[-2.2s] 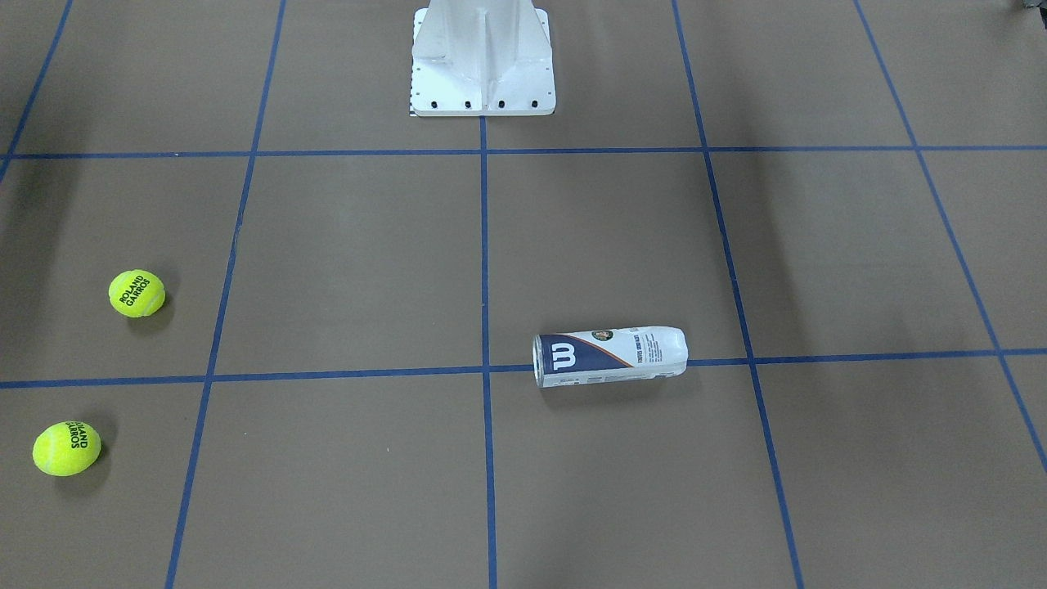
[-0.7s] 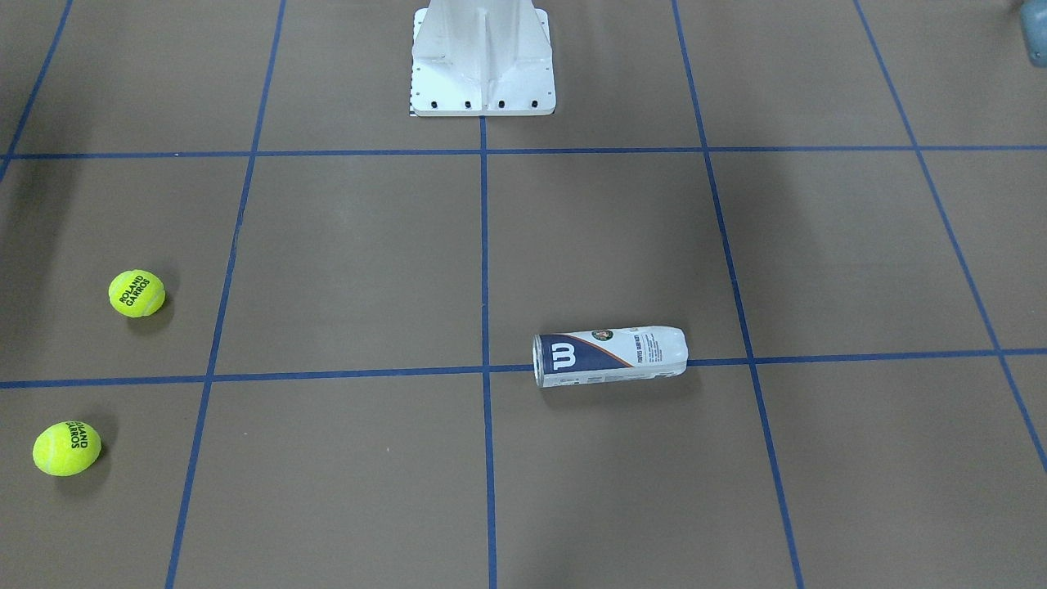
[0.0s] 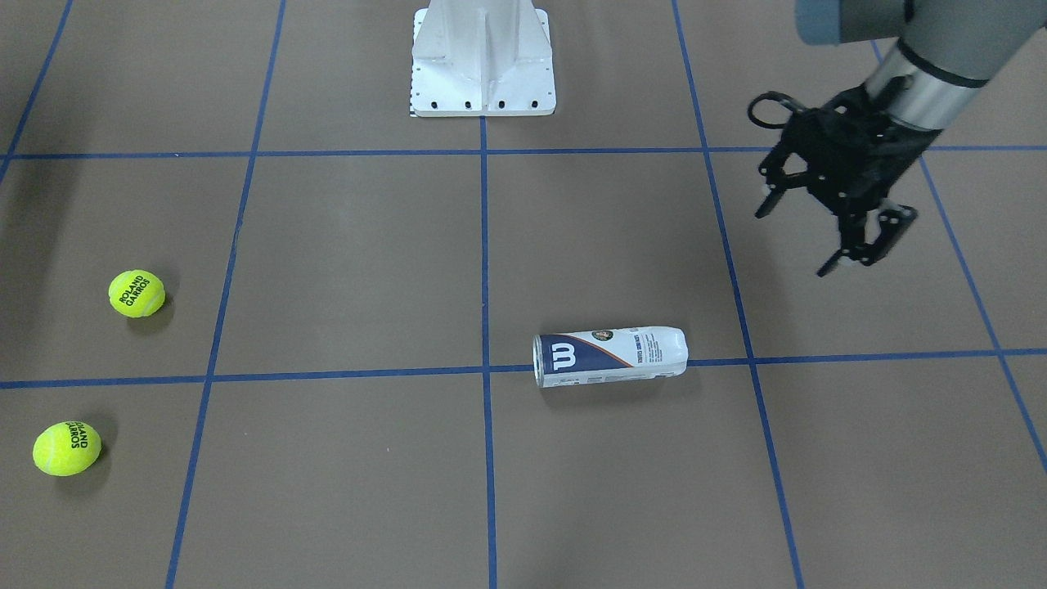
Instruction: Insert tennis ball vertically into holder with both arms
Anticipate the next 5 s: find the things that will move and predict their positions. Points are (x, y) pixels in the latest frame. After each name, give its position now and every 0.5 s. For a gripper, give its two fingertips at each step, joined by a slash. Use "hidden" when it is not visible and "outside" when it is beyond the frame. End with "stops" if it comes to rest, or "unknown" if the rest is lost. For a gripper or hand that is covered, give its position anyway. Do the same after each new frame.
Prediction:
clear tennis ball can: (610, 355) (610, 355) (610, 355) (610, 355) (610, 355) (611, 356) (612, 357) (613, 358) (613, 358) (597, 370) (575, 326)
robot's left gripper: (819, 273)/(762, 219) (609, 306)/(585, 249) (523, 332)/(514, 280) (526, 349)/(519, 299) (531, 365)/(525, 316) (535, 381)/(528, 333) (540, 387)/(533, 339) (543, 389)/(536, 341) (544, 389)/(537, 342) (531, 387)/(525, 348) (526, 345)/(507, 312)

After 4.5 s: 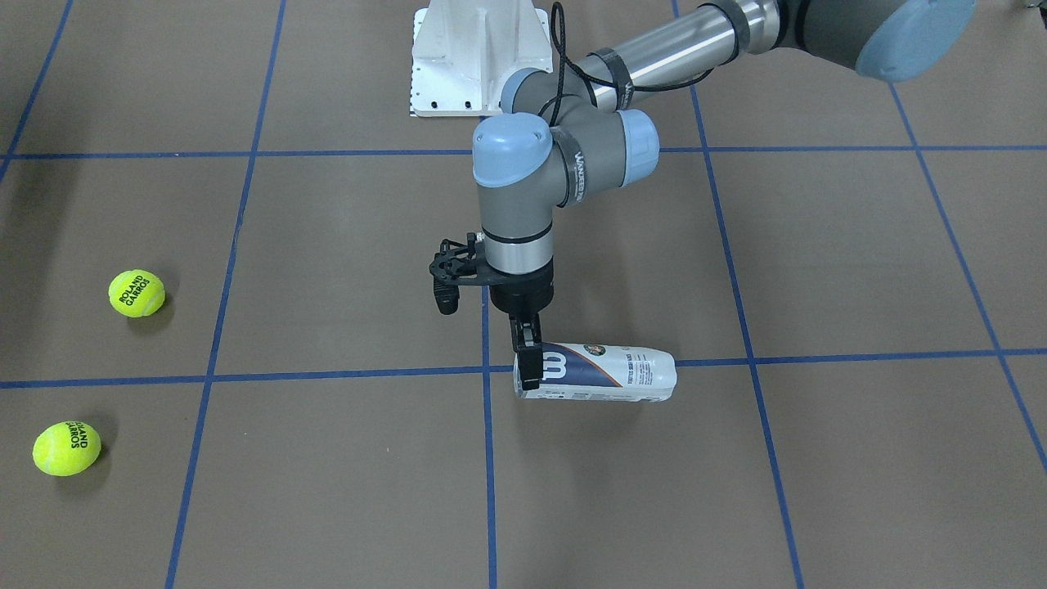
clear tennis ball can: (595, 371) (573, 322) (551, 272) (548, 265) (539, 263) (527, 262) stops
robot's left gripper: (528, 386)/(522, 348) (529, 340)/(508, 307) (565, 274)/(514, 242) (584, 262)/(534, 222) (558, 252)/(516, 215) (553, 249)/(511, 212) (545, 251)/(504, 215) (551, 250)/(500, 206) (544, 203)/(490, 152) (639, 214)/(579, 167) (707, 239)/(649, 201)
robot's right gripper: outside outside outside outside outside outside outside outside outside outside (19, 243)/outside

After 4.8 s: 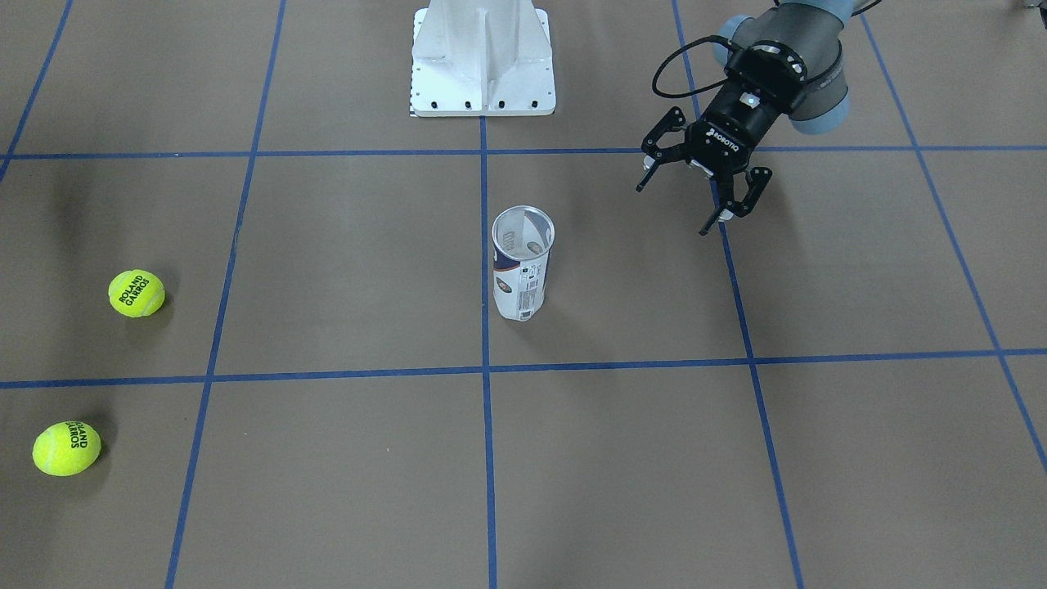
yellow tennis ball: (137, 293) (137, 293) (137, 293) (138, 292) (140, 290) (141, 288) (156, 286) (187, 285) (232, 277) (284, 259) (322, 240)
robot's left gripper: (698, 233)/(640, 192) (697, 248)/(643, 213) (685, 249)/(632, 214) (685, 250)/(632, 215) (686, 252)/(632, 217) (681, 256)/(628, 221) (637, 263)/(587, 228) (578, 262)/(531, 227) (547, 272)/(501, 239) (551, 278)/(503, 246) (547, 283)/(497, 250)
robot's right gripper: outside (87, 263)/(21, 265) (133, 281)/(69, 286) (156, 288)/(94, 295) (166, 295)/(107, 301) (171, 293)/(128, 300) (165, 290)/(122, 300) (202, 294)/(155, 305) (256, 280)/(207, 290) (315, 261)/(266, 271) (339, 244)/(289, 256)

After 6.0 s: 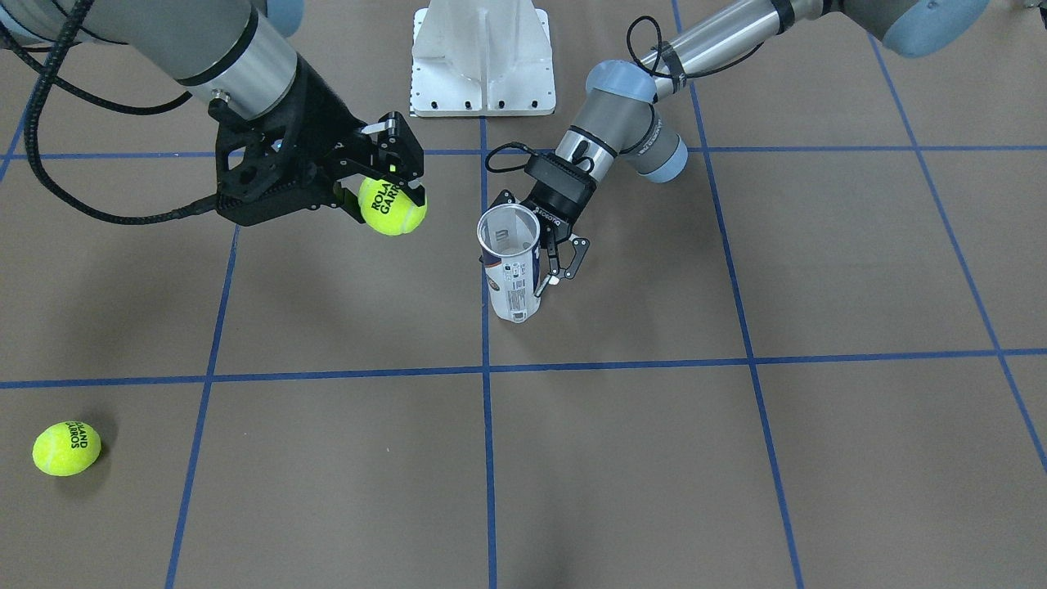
yellow tennis ball: (393, 203) (422, 192) (452, 182) (481, 174) (498, 200) (516, 227) (519, 251) (518, 274) (517, 297) stops
robot's right gripper: (421, 203)/(370, 219) (465, 185)/(414, 201) (495, 173)/(444, 189) (510, 173)/(460, 189) (545, 208)/(492, 219) (549, 231)/(496, 241) (546, 243)/(493, 252) (552, 241)/(500, 250) (562, 232)/(493, 244) (567, 221)/(493, 236) (539, 244)/(463, 259)

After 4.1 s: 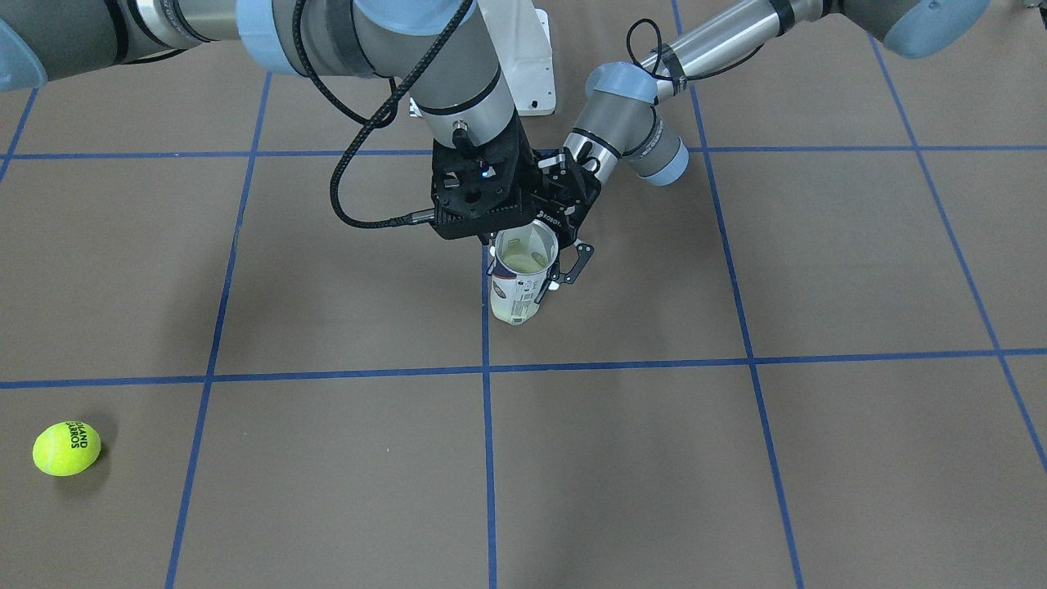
yellow tennis ball: (67, 448) (67, 448) (67, 448) (67, 448) (67, 448) (67, 448) (67, 448) (65, 449) (63, 450) (61, 452) (91, 438)
robot's right gripper: (565, 229)/(491, 242) (564, 222)/(490, 237) (528, 254)/(450, 269) (441, 307)/(361, 325) (287, 370)/(200, 390) (129, 394)/(39, 419) (87, 409)/(1, 432) (82, 442)/outside (106, 440)/(29, 466) (91, 446)/(37, 466) (121, 435)/(63, 456)

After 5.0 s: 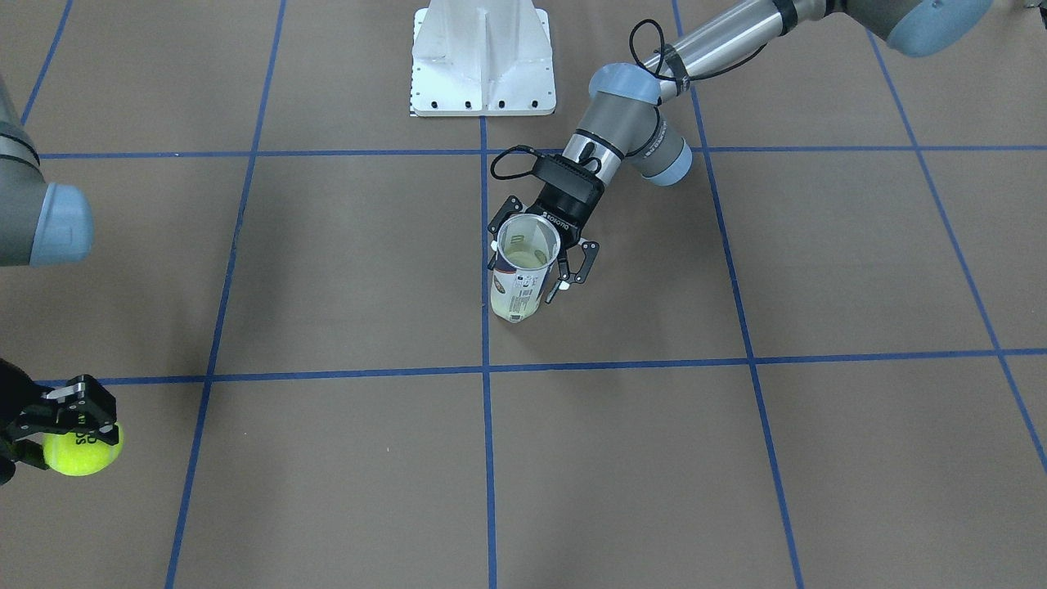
yellow tennis ball: (82, 443) (257, 344) (431, 245) (473, 240) (508, 239) (520, 252) (518, 269) (521, 266) stops
robot's left gripper: (543, 303)/(490, 271) (542, 302)/(489, 270) (538, 299)/(486, 268) (537, 299)/(486, 268) (539, 299)/(487, 268) (540, 300)/(489, 269) (541, 299)/(489, 267) (571, 278)/(522, 246) (572, 237)/(528, 203) (611, 193)/(569, 157) (700, 219)/(648, 185)
robot's right gripper: (115, 439)/(56, 460) (305, 320)/(252, 334) (464, 244)/(412, 257) (541, 217)/(491, 231) (549, 216)/(499, 229) (565, 203)/(493, 224) (562, 199)/(489, 221) (551, 196)/(475, 218) (541, 201)/(464, 222) (485, 221)/(406, 239) (279, 291)/(201, 311)

